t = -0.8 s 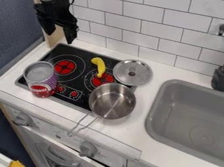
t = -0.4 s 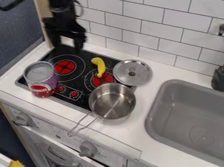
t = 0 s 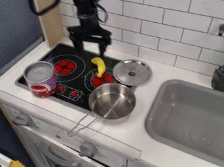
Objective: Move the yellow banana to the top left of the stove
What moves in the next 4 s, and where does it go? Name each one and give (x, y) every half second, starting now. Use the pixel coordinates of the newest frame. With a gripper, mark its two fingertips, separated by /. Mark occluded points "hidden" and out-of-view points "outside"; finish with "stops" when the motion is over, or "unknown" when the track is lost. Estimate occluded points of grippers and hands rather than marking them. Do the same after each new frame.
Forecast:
yellow banana: (100, 66) (100, 66) (100, 66) (96, 67) (82, 52) (64, 43) (54, 45) (54, 50) (56, 54)
black robot gripper: (80, 53)/(102, 56) (88, 61)/(111, 65) (89, 63)/(109, 68) (91, 67)/(104, 69) (79, 52)/(90, 55) (62, 43)/(72, 47) (52, 45)/(62, 49) (52, 50)/(62, 53) (49, 50)/(65, 55)

